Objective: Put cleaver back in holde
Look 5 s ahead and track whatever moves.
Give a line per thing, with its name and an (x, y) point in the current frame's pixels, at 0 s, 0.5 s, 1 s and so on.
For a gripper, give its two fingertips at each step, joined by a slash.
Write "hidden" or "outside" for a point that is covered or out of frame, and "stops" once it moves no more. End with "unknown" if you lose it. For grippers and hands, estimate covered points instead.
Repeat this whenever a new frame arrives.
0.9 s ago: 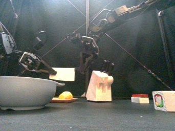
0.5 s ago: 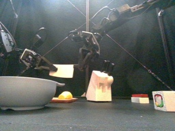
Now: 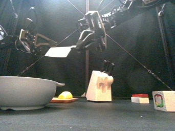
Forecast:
cleaver with black handle: (62, 51) (77, 50) (92, 50) (107, 49) (108, 56) (108, 58) (108, 59) (108, 60) (106, 61) (105, 63) (101, 66)
left gripper: (57, 44)/(52, 50) (55, 47)/(52, 52) (53, 50)/(52, 54) (51, 53)/(51, 57) (51, 55)/(51, 58) (50, 55)/(50, 59) (50, 55)/(50, 59) stops
right gripper: (76, 50)/(79, 51) (89, 46)/(92, 47) (102, 42)/(104, 43) (114, 38)/(117, 39) (116, 45)/(119, 45) (116, 46)/(119, 47) (115, 46)/(118, 47) (116, 47)/(119, 48) (113, 49)/(115, 50) (114, 51)/(111, 51) (109, 54)/(105, 54)

